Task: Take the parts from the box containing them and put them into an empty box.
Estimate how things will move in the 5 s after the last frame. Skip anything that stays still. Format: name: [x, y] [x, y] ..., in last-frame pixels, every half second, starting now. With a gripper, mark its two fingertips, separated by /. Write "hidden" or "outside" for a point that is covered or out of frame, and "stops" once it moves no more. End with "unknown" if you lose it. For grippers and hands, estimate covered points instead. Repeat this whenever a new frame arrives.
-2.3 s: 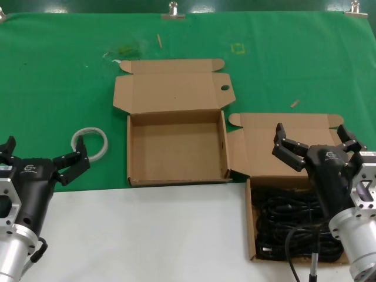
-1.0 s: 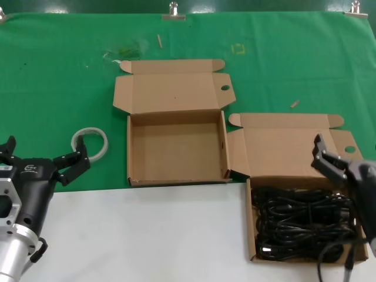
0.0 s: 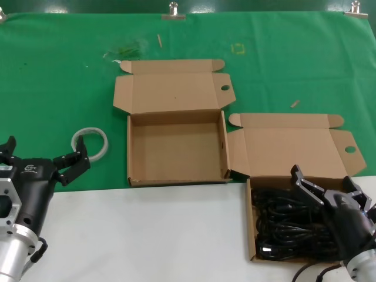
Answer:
robot's right gripper: [298, 167]/[347, 178] [297, 168]/[345, 179] [261, 190]/[310, 198] [239, 191]/[292, 197] [252, 169]/[312, 178] [309, 164]/[369, 184] [291, 177]/[346, 194] [287, 184]/[337, 204] [286, 189]/[338, 210] [293, 202]/[345, 225] [305, 204]/[356, 228]

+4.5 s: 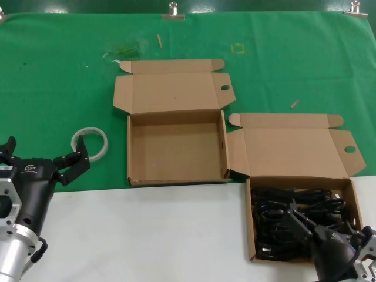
bundled black power cord: [302, 210] [302, 210] [302, 210] [300, 209] [300, 208] [300, 208] [301, 205] [305, 201] [308, 193] [309, 175] [290, 144]
robot's right gripper: [293, 202]/[345, 225] [305, 204]/[356, 228] [304, 194]/[350, 215] [309, 195]/[341, 210] [320, 198]/[334, 205] [324, 200]/[333, 205] [325, 189]/[334, 193] [331, 183]/[337, 185] [334, 173]/[338, 175] [333, 152]/[337, 154] [323, 116]/[328, 118]

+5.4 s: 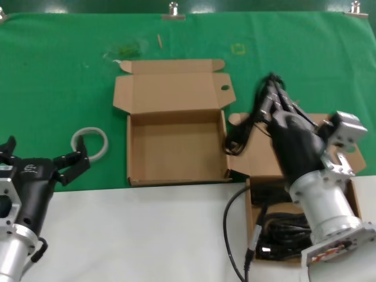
bundled black power cord: [255, 114] [221, 108] [219, 104] [217, 97] [199, 95] [180, 102] [172, 109] [171, 113] [166, 122] [157, 132] [167, 145]
robot's right gripper: [269, 84]/[273, 85] [214, 76]/[218, 77] [236, 77]/[239, 78] [230, 66]/[233, 66] [210, 65]/[213, 65] [189, 70]/[192, 70] [180, 79]/[182, 79] [178, 86]/[183, 86] [167, 102]/[179, 103] [138, 118]/[167, 120] [134, 129]/[177, 135]

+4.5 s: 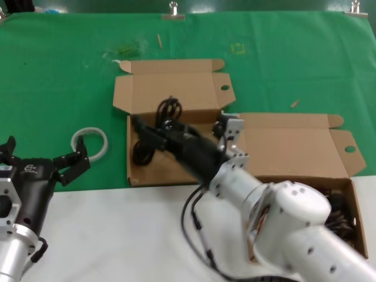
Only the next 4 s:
bundled black power cord: [157, 132] [167, 145] [177, 158] [180, 163] stops
robot's right gripper: [138, 118]/[167, 120] [134, 129]/[177, 135] [165, 124]/[211, 134] [183, 114]/[233, 123] [205, 118]/[256, 128] [220, 116]/[272, 125] [236, 116]/[289, 123] [251, 117]/[307, 122] [267, 120]/[324, 124]

